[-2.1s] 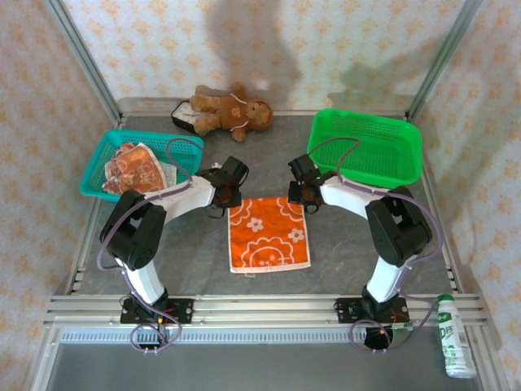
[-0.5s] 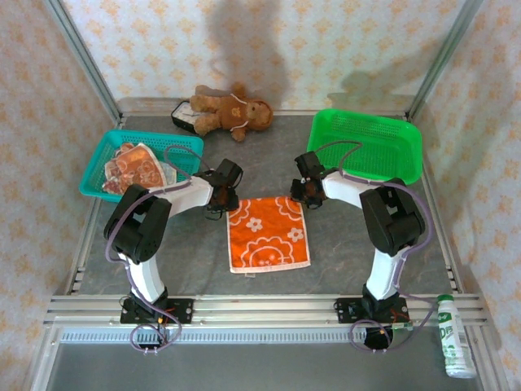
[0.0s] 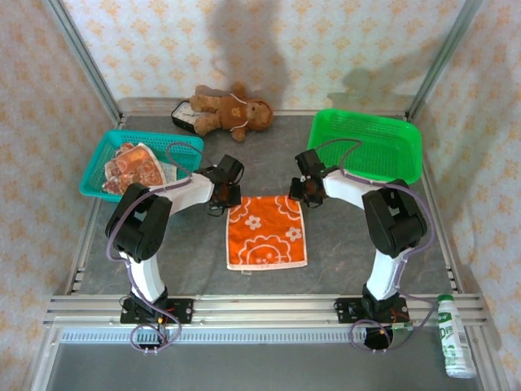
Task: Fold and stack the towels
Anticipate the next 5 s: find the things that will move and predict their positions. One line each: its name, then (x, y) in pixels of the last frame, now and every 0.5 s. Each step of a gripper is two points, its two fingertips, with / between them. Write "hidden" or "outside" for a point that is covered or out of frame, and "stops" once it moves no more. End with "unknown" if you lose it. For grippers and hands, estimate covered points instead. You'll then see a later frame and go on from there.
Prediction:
orange towel with white flowers: (265, 232) (268, 214) (269, 220) (270, 227) (271, 227) (271, 228) (272, 227) (273, 228) stops
robot's left gripper: (230, 202)/(230, 202) (226, 187)/(226, 187) (229, 208)/(229, 208) (223, 223)/(239, 221) (227, 233)/(237, 231) (232, 240)/(235, 239) (235, 235)/(235, 235) (238, 233)/(238, 233) (240, 251)/(240, 251) (234, 240)/(246, 237) (236, 237)/(242, 236)
robot's right gripper: (297, 196)/(297, 196) (299, 176)/(299, 176) (305, 199)/(305, 199) (300, 212)/(312, 213) (301, 218)/(310, 220) (305, 229)/(311, 230) (308, 222)/(308, 222) (312, 223)/(312, 223) (313, 232)/(313, 232) (304, 224)/(318, 225) (299, 220)/(313, 221)

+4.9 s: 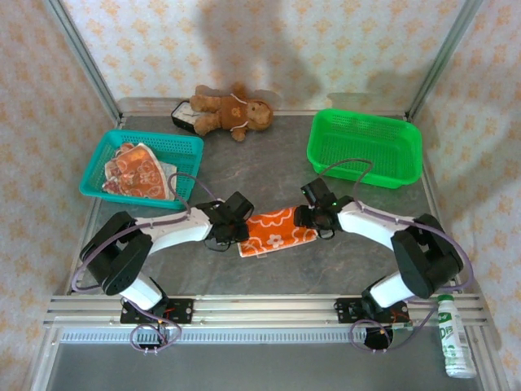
orange towel with white flowers: (276, 231) (273, 230) (271, 230) (271, 230) (272, 214) (278, 180) (291, 153) (305, 136) (317, 137) (323, 137) (326, 132)
robot's left gripper: (236, 236)/(243, 235) (237, 236)/(240, 235) (233, 233)/(236, 232) (233, 233)/(236, 233) (225, 230)/(235, 228) (209, 217)/(237, 208) stops
robot's right gripper: (299, 219)/(313, 220) (299, 221)/(312, 222) (299, 222)/(310, 222) (300, 227)/(308, 227) (301, 223)/(301, 223) (296, 163)/(296, 163) (304, 130)/(304, 130) (327, 121)/(327, 121) (345, 134)/(345, 134) (354, 148)/(354, 148) (352, 148)/(352, 148)

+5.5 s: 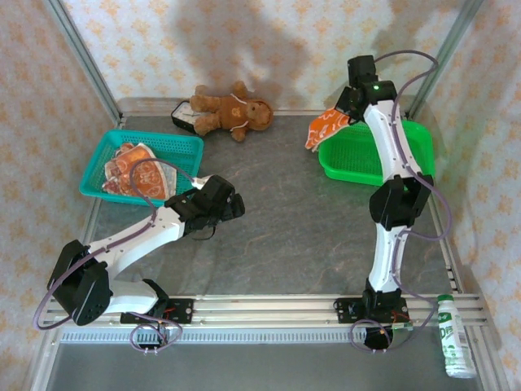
orange towel with white flowers: (329, 126) (336, 125) (341, 133) (352, 148) (359, 153) (364, 152) (367, 153) stops
robot's left gripper: (208, 214)/(236, 205) (209, 212)/(238, 204) (209, 212)/(237, 204) (207, 213)/(236, 205) (207, 212)/(235, 204) (205, 213)/(233, 205) (199, 211)/(227, 202) (157, 171)/(183, 160) (133, 173)/(151, 165) (143, 174)/(144, 174) (129, 144)/(129, 144)
robot's right gripper: (351, 110)/(351, 110) (365, 112)/(365, 112) (375, 132)/(375, 132) (383, 151)/(383, 151) (389, 147)/(389, 147) (384, 142)/(395, 145) (382, 138)/(397, 143) (343, 130)/(369, 143) (324, 143)/(351, 155) (323, 144)/(350, 156) (317, 140)/(344, 153)

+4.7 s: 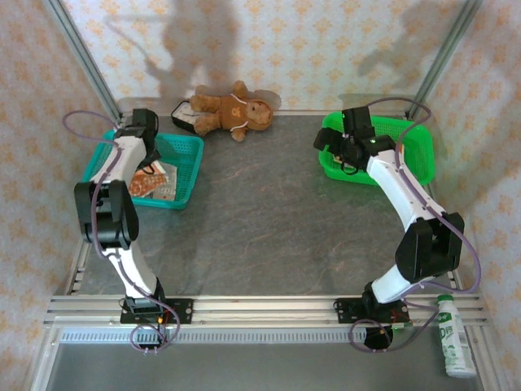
orange and cream bunny towel: (139, 170) (135, 161) (138, 149) (191, 148) (220, 167) (244, 192) (268, 203) (274, 205) (264, 196) stops
robot's left gripper: (136, 164)/(136, 164) (128, 128)/(128, 128) (128, 103)/(128, 103) (201, 97)/(201, 97) (274, 155)/(275, 155) (306, 196)/(306, 196) (298, 209)/(312, 209) (254, 213)/(255, 213) (238, 187)/(238, 186) (228, 186)/(234, 185) (256, 234)/(263, 234)
robot's right gripper: (322, 142)/(348, 154) (315, 139)/(342, 151) (316, 137)/(342, 150) (320, 137)/(347, 151) (328, 135)/(355, 150) (330, 138)/(357, 152) (326, 150)/(354, 164) (324, 202)/(335, 206) (301, 219)/(310, 220) (307, 211)/(312, 212) (317, 207)/(326, 208)

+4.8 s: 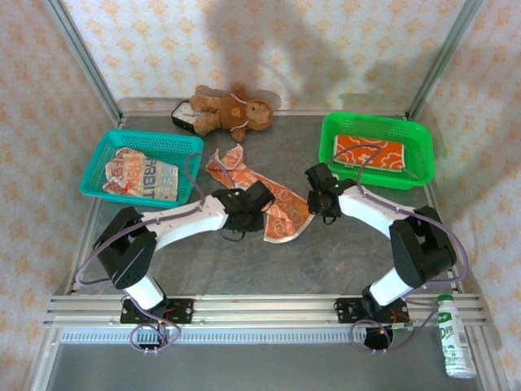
orange and cream bunny towel: (264, 194) (264, 194) (264, 194) (263, 194) (262, 195) (261, 195) (261, 180) (261, 164) (259, 147) (254, 131) (256, 136)
robot's left gripper: (247, 222)/(254, 222) (263, 235)/(270, 235) (266, 235)/(267, 235) (259, 235)/(267, 235) (254, 234)/(263, 234) (254, 237)/(263, 238) (259, 236)/(259, 236) (246, 200)/(246, 200) (218, 116)/(218, 116) (204, 89)/(204, 89) (208, 100)/(208, 100)
robot's right gripper: (316, 206)/(324, 207) (316, 206)/(325, 207) (314, 206)/(323, 207) (310, 208)/(320, 209) (308, 209)/(318, 210) (305, 209)/(316, 210) (309, 212)/(313, 213) (311, 192)/(311, 192) (309, 113)/(309, 113) (301, 76)/(301, 76) (312, 91)/(312, 91)

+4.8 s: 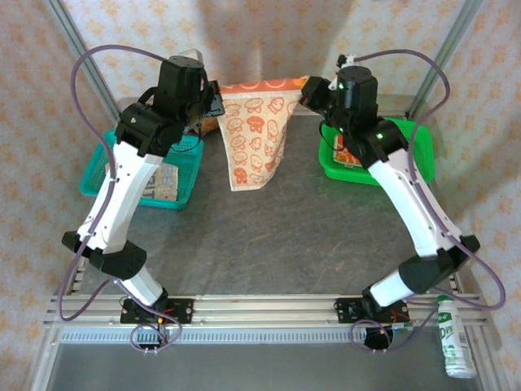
orange and cream bunny towel: (256, 127) (256, 150) (259, 174) (263, 171) (268, 148) (265, 180) (261, 187) (264, 185) (264, 192) (264, 196) (263, 199)
robot's left gripper: (210, 93)/(210, 93) (204, 111)/(204, 111) (212, 133)/(212, 133) (211, 119)/(211, 119) (210, 122)/(210, 122) (211, 126)/(211, 126) (221, 119)/(221, 119) (226, 146)/(226, 146) (228, 180)/(228, 180) (228, 206)/(228, 206) (228, 207)/(228, 207)
robot's right gripper: (308, 83)/(308, 83) (319, 108)/(319, 108) (329, 134)/(329, 134) (315, 119)/(315, 119) (331, 123)/(331, 123) (328, 131)/(328, 131) (305, 127)/(305, 127) (296, 140)/(296, 140) (298, 177)/(298, 177) (300, 200)/(301, 200) (301, 200)/(302, 200)

